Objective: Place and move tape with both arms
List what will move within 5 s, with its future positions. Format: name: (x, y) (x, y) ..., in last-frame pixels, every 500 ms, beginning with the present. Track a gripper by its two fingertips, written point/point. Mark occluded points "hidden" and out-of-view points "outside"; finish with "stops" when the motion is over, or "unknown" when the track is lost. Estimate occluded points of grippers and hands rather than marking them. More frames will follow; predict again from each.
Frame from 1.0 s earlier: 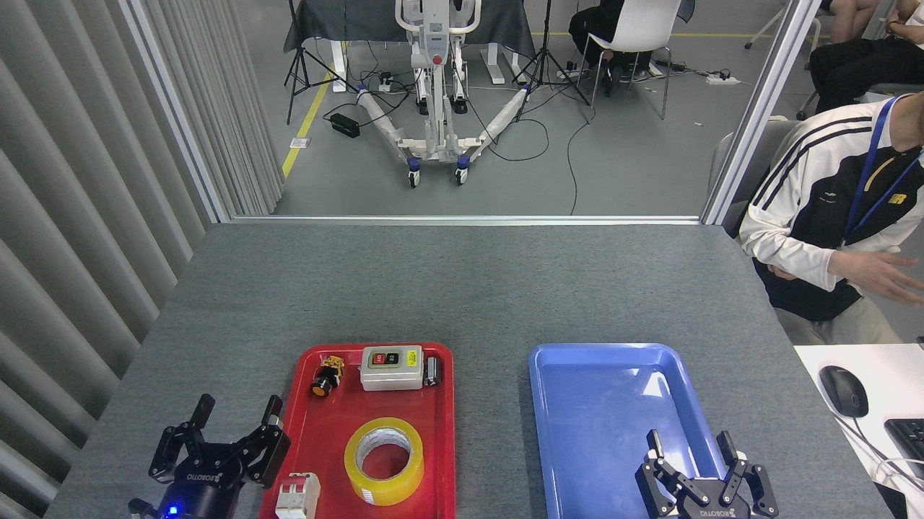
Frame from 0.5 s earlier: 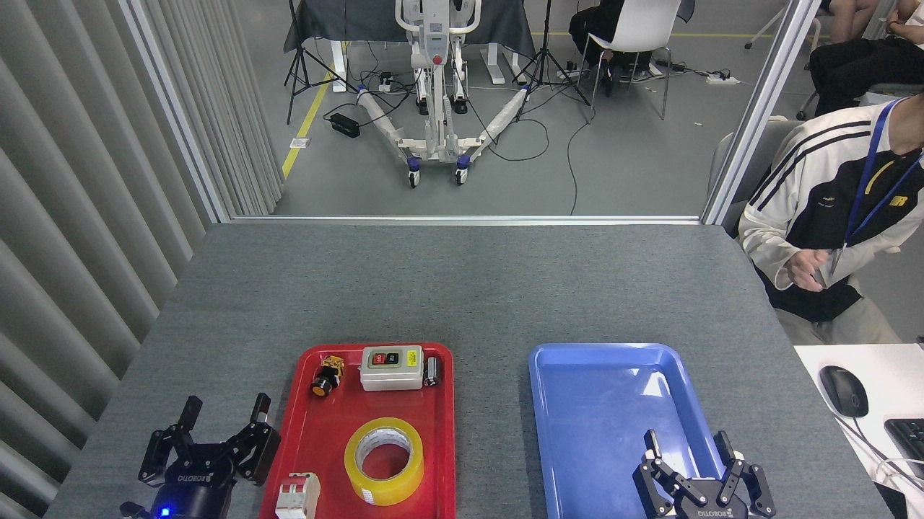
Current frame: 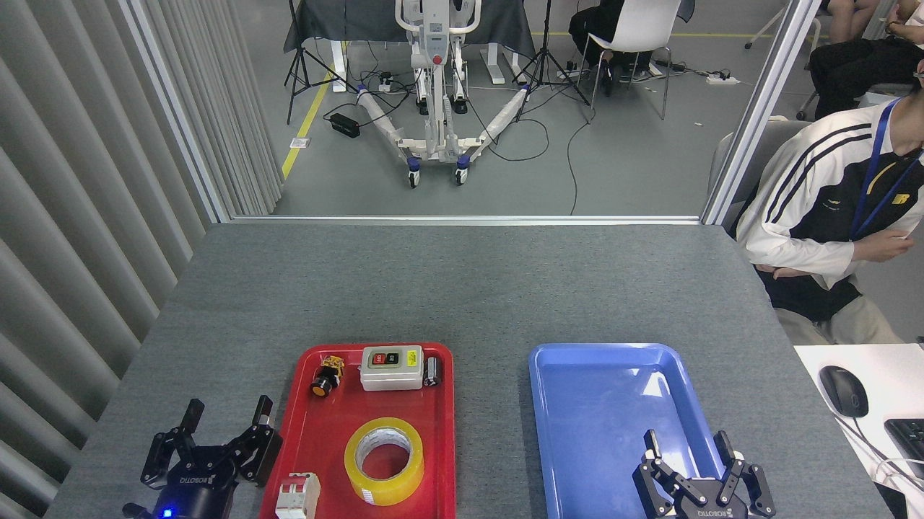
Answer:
yellow tape roll: (384, 461) (384, 461) (384, 461) (384, 461) (376, 453) (427, 429) (500, 448) (525, 458) (543, 470) (559, 486) (575, 482)
robot's left gripper: (200, 397)/(263, 394) (215, 399)/(279, 393) (303, 414)/(357, 426) (321, 430)/(372, 443) (343, 443)/(355, 445) (412, 412)/(412, 412) (494, 428)/(494, 428) (515, 435)/(515, 435) (534, 445)/(534, 445) (533, 444)/(550, 465) (493, 408)/(519, 437)
robot's right gripper: (715, 431)/(650, 431) (714, 431)/(650, 431) (715, 431)/(651, 432) (715, 433)/(651, 433) (716, 433)/(652, 434) (716, 434)/(651, 435) (681, 436)/(623, 459) (621, 470)/outside (552, 486)/outside (530, 514)/(530, 514) (541, 511)/(541, 511)

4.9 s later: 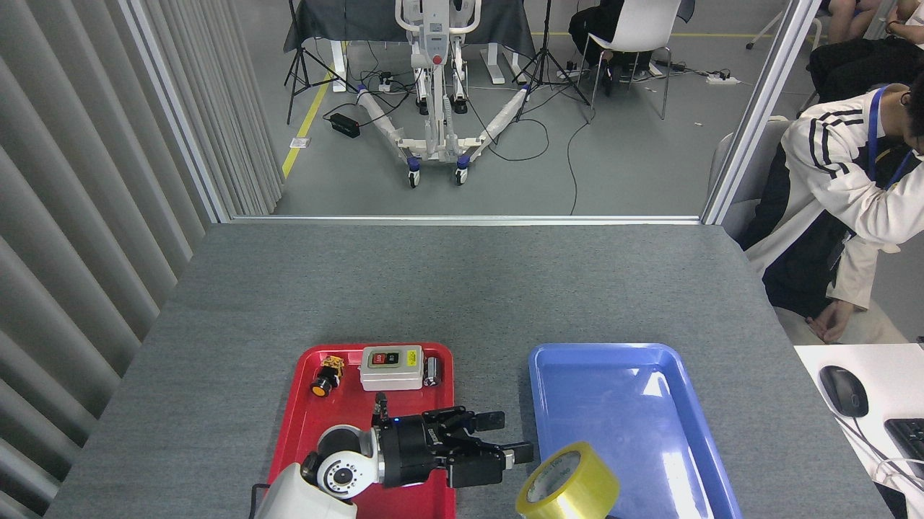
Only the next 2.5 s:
yellow tape roll: (569, 487) (631, 438) (646, 447) (640, 455) (601, 447) (602, 448)
robot's left gripper: (501, 415)/(527, 444) (366, 371)/(411, 388) (276, 379)/(334, 380) (263, 372)/(324, 375) (245, 379)/(309, 378) (242, 380)/(305, 378)
robot's right gripper: (538, 514)/(538, 514) (600, 453)/(600, 453) (623, 458)/(611, 464) (658, 439)/(604, 454) (669, 429)/(615, 440) (739, 393)/(674, 396)

